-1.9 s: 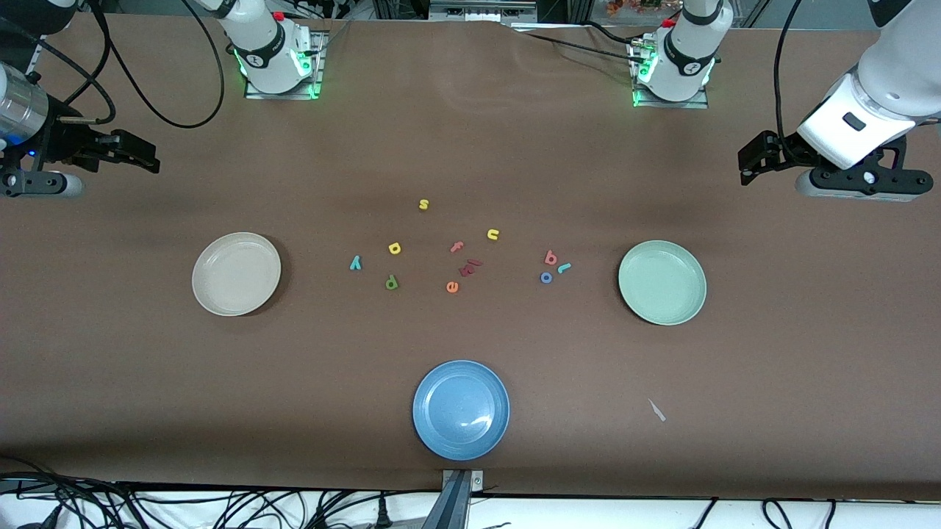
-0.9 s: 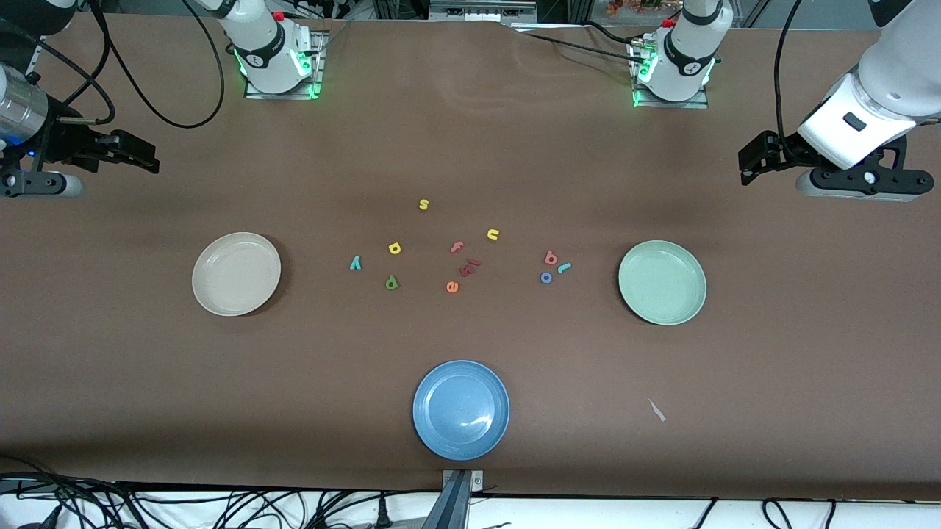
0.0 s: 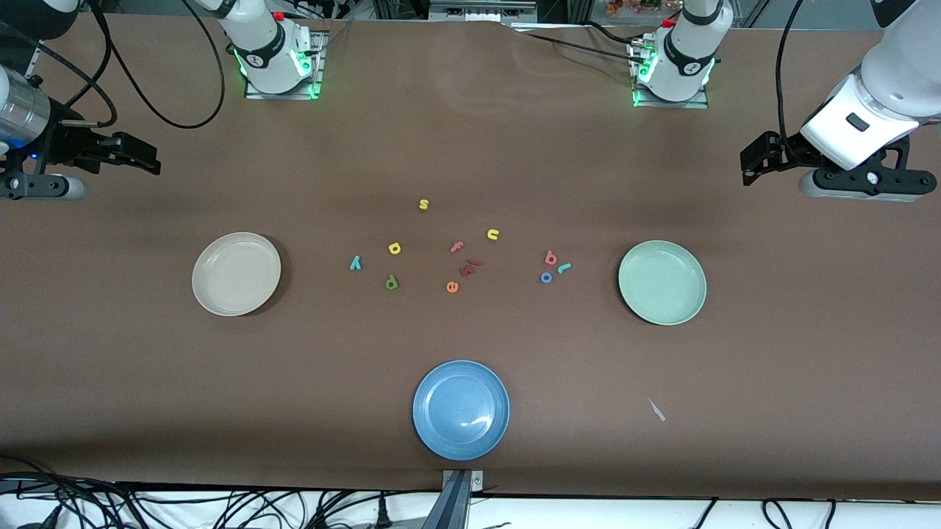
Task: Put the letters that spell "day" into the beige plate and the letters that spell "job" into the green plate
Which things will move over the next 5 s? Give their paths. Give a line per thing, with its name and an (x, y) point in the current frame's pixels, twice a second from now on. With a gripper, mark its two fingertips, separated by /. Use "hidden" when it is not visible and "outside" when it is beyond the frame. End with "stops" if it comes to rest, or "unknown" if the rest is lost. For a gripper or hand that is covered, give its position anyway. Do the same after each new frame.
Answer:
robot's left gripper: (747, 179)/(808, 183) (748, 180)/(809, 183) (748, 176)/(808, 180) (746, 175)/(806, 179) (745, 175)/(805, 178) (745, 174)/(805, 178) (745, 174)/(804, 178) (743, 174)/(803, 178) (731, 171)/(788, 177) (665, 177)/(717, 189) (585, 196)/(629, 216)

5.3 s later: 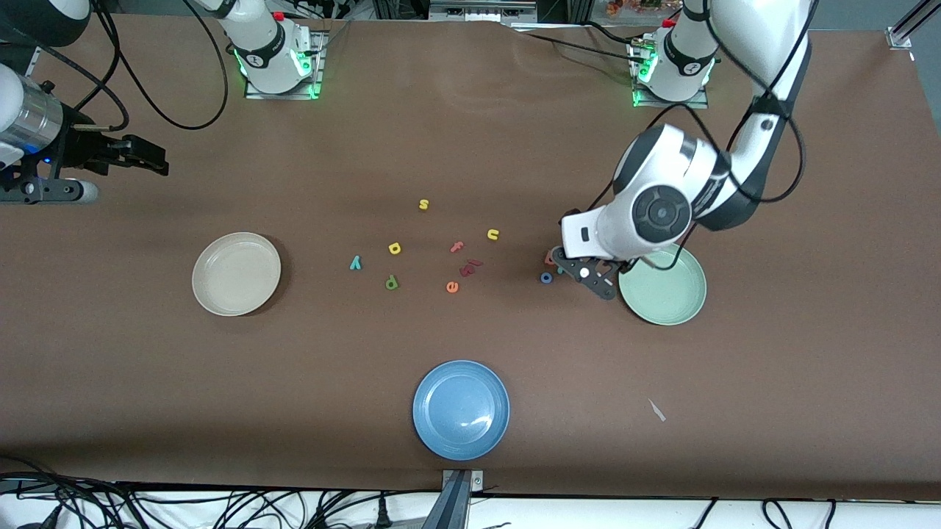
robot's left gripper: (572, 231)/(606, 259) (572, 247)/(593, 282) (569, 269)/(575, 296) (570, 263)/(573, 288) (568, 258)/(572, 280) (566, 257)/(568, 277) (567, 265)/(567, 268) (594, 253)/(594, 256) (662, 274)/(663, 278) (666, 274)/(671, 296) (618, 252)/(638, 288)
robot's right gripper: (110, 170)/(165, 170) (157, 172)/(211, 167) (240, 200)/(290, 200) (291, 224)/(334, 227) (324, 241)/(362, 242) (337, 251)/(374, 251) (344, 263)/(375, 263) (340, 267)/(363, 267) (347, 267)/(357, 267) (340, 268)/(350, 268) (275, 276)/(285, 275)

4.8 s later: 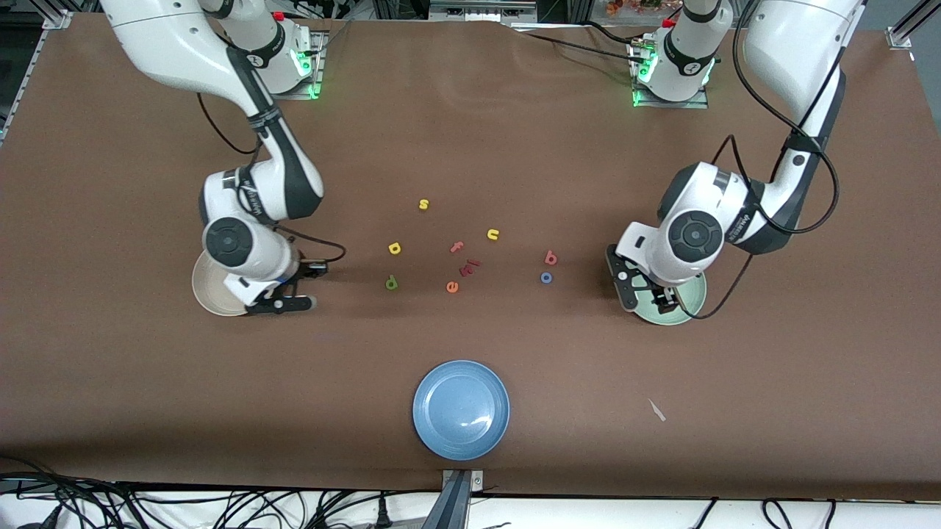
red letter b: (550, 257) hidden hidden hidden hidden hidden hidden hidden hidden hidden (647, 270)
robot's left gripper: (642, 260)/(656, 298) (575, 238)/(605, 266) (533, 236)/(563, 252) (541, 249)/(563, 261) (548, 255)/(556, 260) (574, 244)/(583, 249) (625, 249)/(635, 256) (655, 256)/(664, 263) (648, 252)/(666, 266) (606, 241)/(642, 261) (558, 241)/(598, 249)
robot's right gripper: (299, 276)/(310, 275) (245, 272)/(255, 270) (243, 271)/(275, 265) (307, 260)/(345, 261) (363, 251)/(399, 257) (373, 246)/(406, 252) (380, 245)/(404, 250) (384, 248)/(399, 251) (387, 250)/(398, 253) (353, 259)/(366, 261) (284, 262)/(298, 261)

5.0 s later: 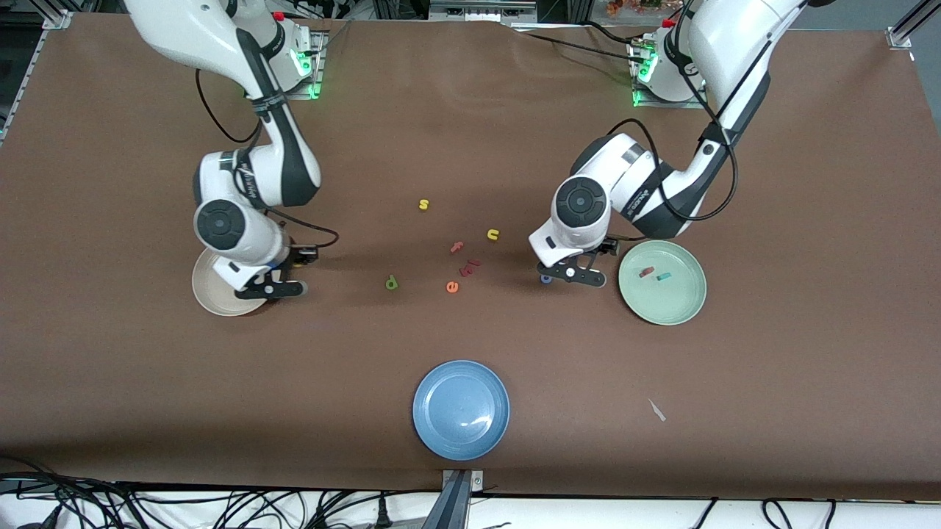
blue letter o: (545, 278) hidden hidden hidden hidden hidden hidden hidden (635, 278) stops
robot's left gripper: (560, 241)/(600, 249) (528, 267)/(567, 272) (530, 268)/(560, 272) (532, 272)/(553, 275) (561, 272)/(571, 274) (619, 260)/(629, 263) (630, 262)/(652, 269) (624, 258)/(668, 273) (684, 237)/(742, 242) (725, 217)/(782, 216) (776, 177)/(835, 179)
robot's right gripper: (287, 262)/(301, 261) (222, 267)/(239, 263) (238, 268)/(277, 259) (294, 259)/(334, 256) (336, 265)/(375, 264) (359, 267)/(397, 268) (365, 276)/(403, 276) (372, 278)/(406, 278) (381, 280)/(403, 281) stops

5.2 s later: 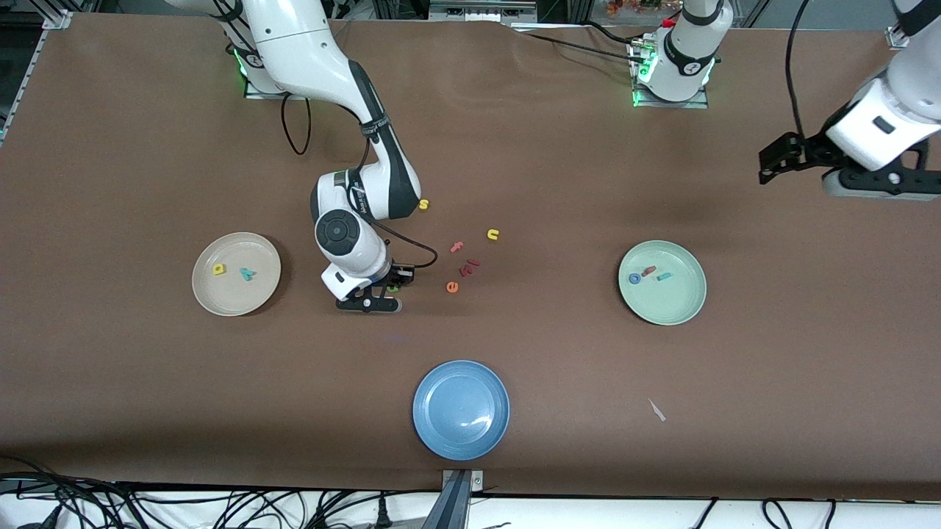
green letter d: (393, 285) (386, 288) (335, 282) (273, 269) (256, 270) (262, 272) (262, 272) hidden hidden (262, 272) (262, 272)
robot's left gripper: (762, 178)/(819, 181) (750, 182)/(806, 186) (752, 182)/(809, 187) (747, 181)/(805, 187) (733, 187)/(790, 193) (736, 188)/(793, 194) stops
robot's right gripper: (386, 283)/(397, 284) (382, 284)/(393, 285) (328, 279)/(340, 278) (262, 262)/(273, 261) (231, 261)/(261, 256) (258, 252)/(299, 248) (265, 244)/(308, 242) (258, 230)/(306, 226) (166, 197)/(219, 199) (115, 165)/(172, 165) (97, 165)/(154, 166)

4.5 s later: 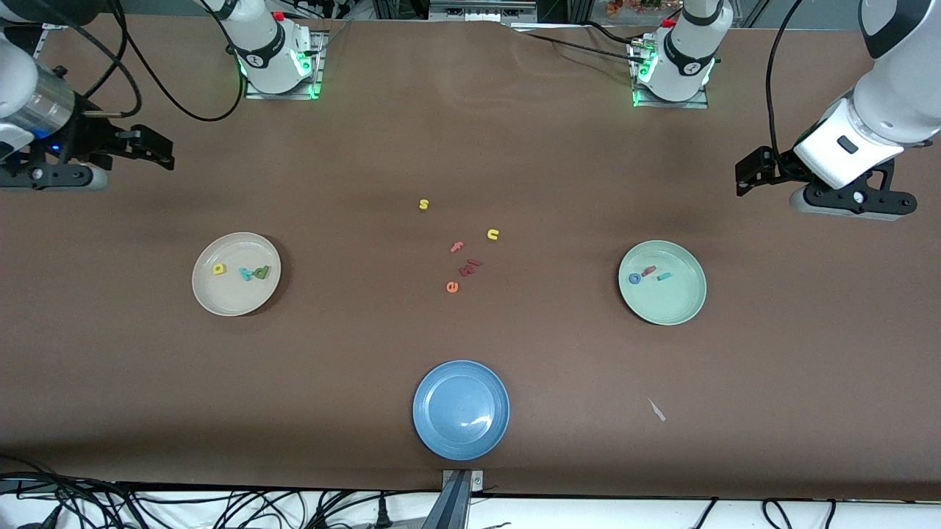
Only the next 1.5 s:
robot's right gripper: (115, 165)/(171, 165) (97, 165)/(153, 166) stops

